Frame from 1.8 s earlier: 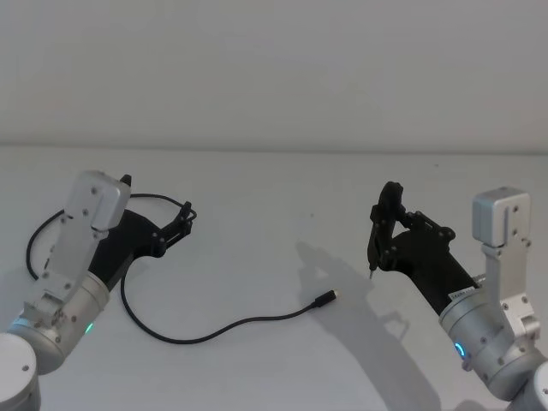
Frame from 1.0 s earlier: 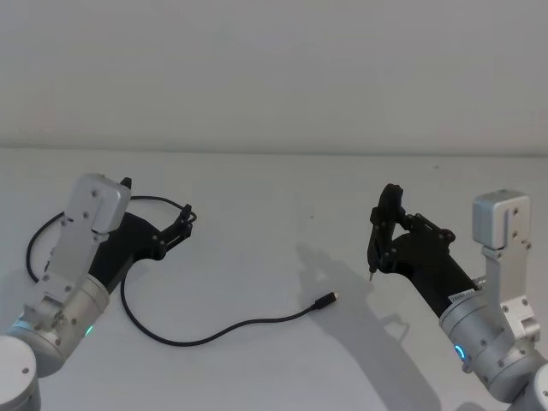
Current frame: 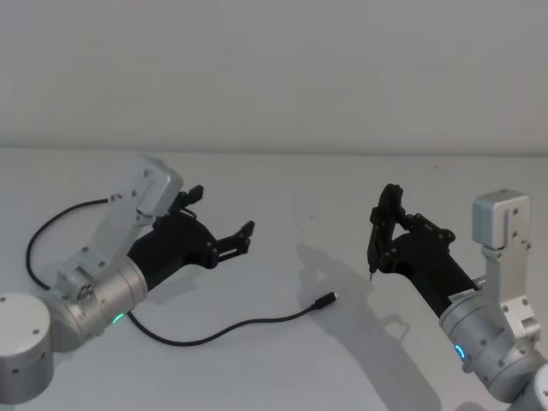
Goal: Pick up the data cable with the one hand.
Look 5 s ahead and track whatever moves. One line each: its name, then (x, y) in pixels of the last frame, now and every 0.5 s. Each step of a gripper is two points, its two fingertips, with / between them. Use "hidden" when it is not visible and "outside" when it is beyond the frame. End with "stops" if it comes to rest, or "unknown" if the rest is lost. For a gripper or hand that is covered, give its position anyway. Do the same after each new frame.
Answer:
left gripper: (201, 187)/(253, 223) (229, 215)/(268, 258) (252, 242)/(279, 292) (253, 256)/(275, 308) (255, 271)/(276, 322) (252, 276)/(274, 326) (252, 280)/(271, 323) (254, 283)/(270, 319) (254, 286)/(268, 317) (255, 291)/(267, 317) (255, 295)/(265, 317)

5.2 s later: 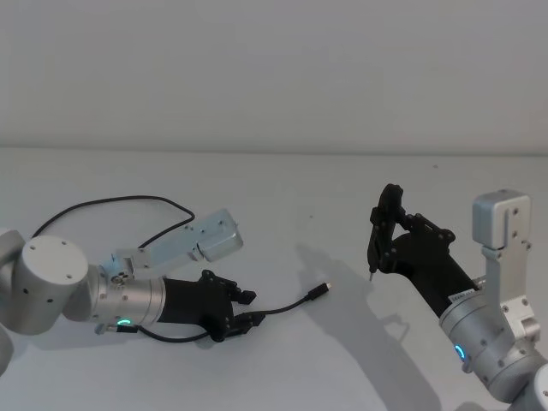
black data cable: (152, 271) (152, 270) (151, 268) (151, 266) (154, 257) (160, 242) (163, 234) (164, 230) stops
black electric screwdriver: (383, 226) (383, 226) (383, 226) (383, 224) (386, 206) (392, 175) (395, 151) (390, 139) (384, 136) (379, 138) (378, 137)
left gripper: (255, 295)/(265, 316) (256, 297)/(263, 314) (256, 301)/(260, 310) (256, 300)/(259, 305) (260, 281)/(263, 286) (264, 251)/(267, 257) (266, 237)/(268, 242) (266, 231)/(269, 237) stops
right gripper: (375, 210)/(396, 208) (375, 210)/(396, 208) (375, 210)/(396, 208) (375, 207)/(397, 205) (379, 189)/(401, 189) (387, 156)/(407, 159) (391, 131)/(409, 137) (389, 120)/(406, 127) (383, 117)/(399, 124) (379, 119)/(395, 126) (378, 118)/(393, 125)

